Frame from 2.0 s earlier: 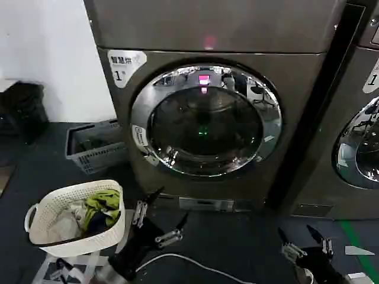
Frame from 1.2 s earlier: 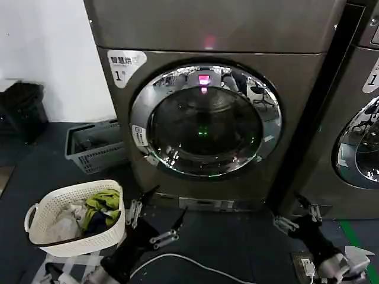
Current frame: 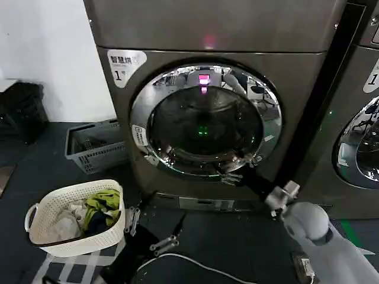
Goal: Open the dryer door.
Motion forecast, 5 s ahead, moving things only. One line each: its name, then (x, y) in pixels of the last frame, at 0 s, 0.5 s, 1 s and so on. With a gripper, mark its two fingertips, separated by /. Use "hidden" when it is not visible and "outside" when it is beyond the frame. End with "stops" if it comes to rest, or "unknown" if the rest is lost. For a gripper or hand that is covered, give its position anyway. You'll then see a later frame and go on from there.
round chrome-rimmed dryer door: (206, 120) (206, 120) (206, 120) (206, 120) (206, 121) (205, 123) (204, 130) (208, 145) (215, 163) (226, 179) (246, 192)
left gripper: (157, 191)/(185, 213) (155, 191)/(184, 212) (154, 191)/(183, 212) (149, 190)/(179, 210) (142, 189)/(173, 209) (126, 187)/(156, 207) (97, 182)/(130, 196) (84, 174)/(116, 186) (86, 167)/(116, 180) (100, 162)/(126, 178) (158, 166)/(180, 189)
right gripper: (212, 164)/(232, 147) (189, 156)/(209, 140) (168, 148)/(186, 130) (152, 143)/(170, 126) (138, 141)/(156, 123) (133, 151)/(148, 126) (138, 170)/(148, 141) (160, 199)/(166, 164) (191, 228)/(191, 187) (233, 253)/(229, 205) (318, 259)/(317, 209)

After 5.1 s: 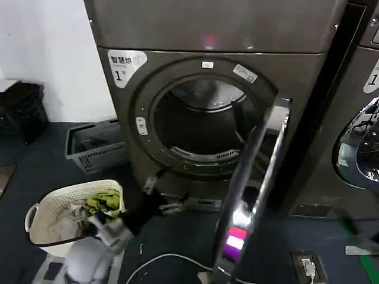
round chrome-rimmed dryer door: (250, 194) (268, 200) (316, 203) (343, 194) (352, 180) (354, 171) (354, 166) stops
left gripper: (169, 167)/(191, 192) (212, 170)/(235, 198) (253, 172)/(272, 205) (288, 171)/(303, 208) (313, 165)/(327, 199) (320, 166)/(334, 198) (319, 172)/(336, 204) (272, 178)/(288, 215) (205, 186)/(217, 217) (136, 195)/(144, 216) (102, 198)/(103, 207)

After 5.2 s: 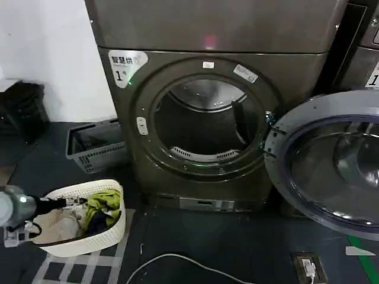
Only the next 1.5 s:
left gripper: (89, 199)/(86, 203) (85, 197)/(83, 201) (81, 199)/(78, 204) (78, 202)/(76, 206)

